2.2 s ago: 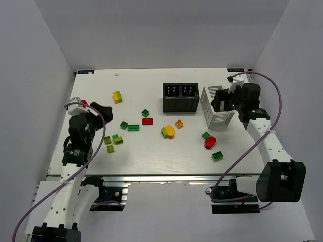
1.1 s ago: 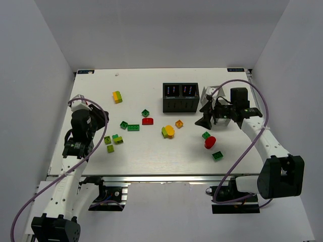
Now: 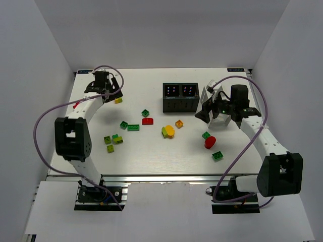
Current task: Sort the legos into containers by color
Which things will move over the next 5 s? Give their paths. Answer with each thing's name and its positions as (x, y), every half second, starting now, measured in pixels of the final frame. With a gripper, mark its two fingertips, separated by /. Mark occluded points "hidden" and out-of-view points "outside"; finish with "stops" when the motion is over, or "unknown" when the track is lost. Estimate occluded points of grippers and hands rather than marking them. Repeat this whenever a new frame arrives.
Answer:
long yellow brick: (116, 97) (116, 97) (116, 98) (120, 97) (133, 96) (136, 102) (137, 104) (137, 104) (136, 104) (136, 104) (139, 99)
long lime green brick: (119, 97) (119, 97) (119, 97) (123, 96) (135, 94) (138, 98) (138, 100) (138, 101) (137, 101) (136, 100) (141, 96)
robot's left gripper: (105, 101)/(119, 95) (110, 96)/(123, 91) (109, 99)/(121, 94) (111, 99)/(120, 96) (117, 100)/(124, 97) (137, 99)/(141, 94) (137, 101)/(140, 95) (137, 103)/(140, 97) stops
robot's right gripper: (195, 115)/(203, 104) (195, 115)/(203, 105) (195, 114)/(203, 104) (194, 115)/(203, 105) (182, 122)/(189, 111) (152, 117)/(160, 110) (140, 108)/(148, 104) (137, 106)/(147, 102) (135, 106)/(143, 102) (135, 104)/(140, 102) (135, 103)/(140, 102)

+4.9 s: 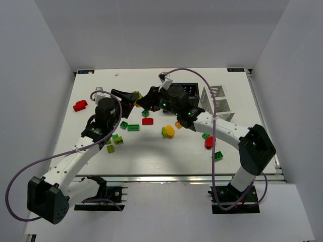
long yellow brick: (137, 101) (149, 92) (160, 81) (165, 77) (164, 78) (161, 83) (161, 84) (162, 85) (162, 90) (161, 92) (159, 97)
long lime green brick: (139, 98) (152, 88) (164, 77) (169, 72) (169, 73) (165, 79) (165, 79) (165, 80) (166, 86) (165, 87) (163, 93)
robot's left gripper: (133, 103)/(138, 93) (122, 95)/(130, 84) (151, 86)/(157, 84) (161, 78)/(161, 82) (162, 80)/(162, 82) (162, 79)/(162, 81) (162, 79)/(161, 81) (162, 82)/(162, 83) (162, 87)/(162, 88) (161, 88)/(162, 89) (158, 95)/(158, 96)
robot's right gripper: (138, 101)/(142, 100) (150, 92)/(153, 91) (167, 80)/(168, 78) (171, 77)/(171, 75) (171, 77)/(172, 75) (168, 83)/(168, 81) (167, 83)/(167, 81) (166, 84)/(166, 80) (164, 85)/(164, 81) (162, 86)/(162, 84) (161, 91)/(161, 89)

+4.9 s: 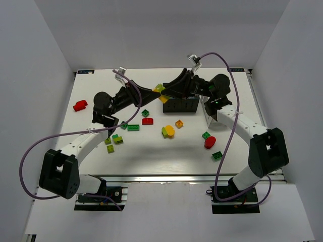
long yellow brick: (159, 96) (152, 103) (144, 110) (140, 113) (141, 113) (143, 111) (151, 103) (162, 93) (169, 87) (171, 86) (172, 88)
long lime green brick: (163, 91) hidden hidden hidden hidden hidden (186, 95) stops
robot's left gripper: (159, 92)/(160, 93) (150, 99)/(152, 99) (144, 103)/(147, 103) (139, 109)/(142, 109) (138, 111)/(142, 110) (138, 111)/(142, 111) (140, 108)/(144, 107) (151, 102)/(154, 101) (163, 88)/(167, 88) (168, 83)/(173, 83) (168, 85)/(173, 85)
robot's right gripper: (162, 90)/(162, 87) (173, 82)/(174, 79) (178, 76)/(180, 71) (181, 87)/(182, 81) (186, 89)/(187, 83) (191, 91)/(191, 85) (190, 94)/(191, 86) (193, 84)/(196, 77) (193, 94)/(193, 94) (194, 94)/(194, 94) (196, 95)/(196, 95)

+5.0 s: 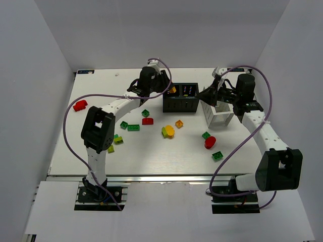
long yellow brick: (172, 88) (172, 94) (170, 95) (170, 95) (170, 95) (170, 95) (170, 95) (170, 95) (170, 95) hidden (170, 95)
small orange-yellow square brick: (179, 124) (179, 124) (179, 124) hidden (179, 124) (179, 124) (177, 120) (172, 94) (170, 89) hidden (172, 95)
robot's left gripper: (168, 85)/(174, 85) (168, 87)/(175, 87) (163, 86)/(170, 85) (128, 113)/(141, 110) (117, 130)/(128, 124) (116, 131)/(128, 124) (118, 128)/(131, 122) (123, 125)/(136, 120) (132, 126)/(145, 122) (137, 127)/(149, 125) (145, 129)/(156, 128)
robot's right gripper: (196, 95)/(197, 95) (196, 97)/(197, 95) (192, 113)/(194, 105) (179, 132)/(183, 122) (176, 131)/(185, 121) (176, 126)/(184, 117) (178, 125)/(183, 119) (175, 123)/(178, 118) (171, 90)/(174, 86) (168, 95)/(173, 91) (170, 93)/(178, 84)

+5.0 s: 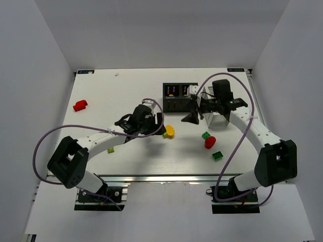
yellow oval brick: (170, 132) (170, 132) (170, 132) (170, 132) (170, 132) (170, 131) (170, 131) (168, 126) (164, 117) (162, 116) (159, 119)
small lime green brick: (165, 133) (165, 133) (165, 133) (165, 133) (165, 133) (165, 133) (165, 133) (162, 127) (158, 119) (157, 118) (154, 120)
robot's left gripper: (154, 130)/(165, 130) (153, 125)/(166, 126) (155, 122)/(167, 118) (143, 121)/(157, 118) (123, 125)/(138, 120) (122, 125)/(136, 120) (121, 129)/(135, 124) (127, 133)/(140, 128) (143, 128)/(152, 125) (151, 121)/(157, 119) (152, 122)/(156, 119)
robot's right gripper: (181, 119)/(181, 109) (185, 120)/(190, 106) (191, 121)/(196, 106) (187, 130)/(188, 115) (176, 145)/(172, 130) (165, 135)/(162, 121) (168, 137)/(165, 123) (170, 136)/(167, 126) (166, 133)/(164, 123) (160, 123)/(160, 111) (159, 125)/(159, 113)

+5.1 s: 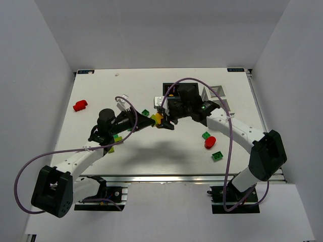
yellow oval brick: (159, 119) (159, 120) (164, 116) (180, 101) (206, 79) (209, 82) (209, 82) (205, 83) (177, 87) (172, 85) (170, 88)
small lime green brick: (153, 120) (154, 121) (154, 118) (159, 105) (185, 89) (189, 85) (189, 87) (190, 95) hidden (190, 95) (190, 95)
robot's left gripper: (152, 122)/(155, 121) (153, 123)/(155, 122) (152, 120)/(155, 119) (157, 106)/(160, 105) (183, 89)/(187, 89) (186, 85)/(191, 85) (186, 86)/(193, 87) (174, 91)/(181, 91) (120, 109)/(132, 104) (113, 123)/(126, 116) (112, 123)/(125, 116)
robot's right gripper: (157, 126)/(156, 114) (158, 127)/(158, 115) (162, 122)/(164, 110) (178, 106)/(183, 96) (201, 82)/(210, 74) (203, 86)/(213, 78) (203, 86)/(212, 79) (197, 87)/(205, 80) (171, 92)/(178, 84) (168, 88)/(174, 80) (167, 91)/(174, 82)

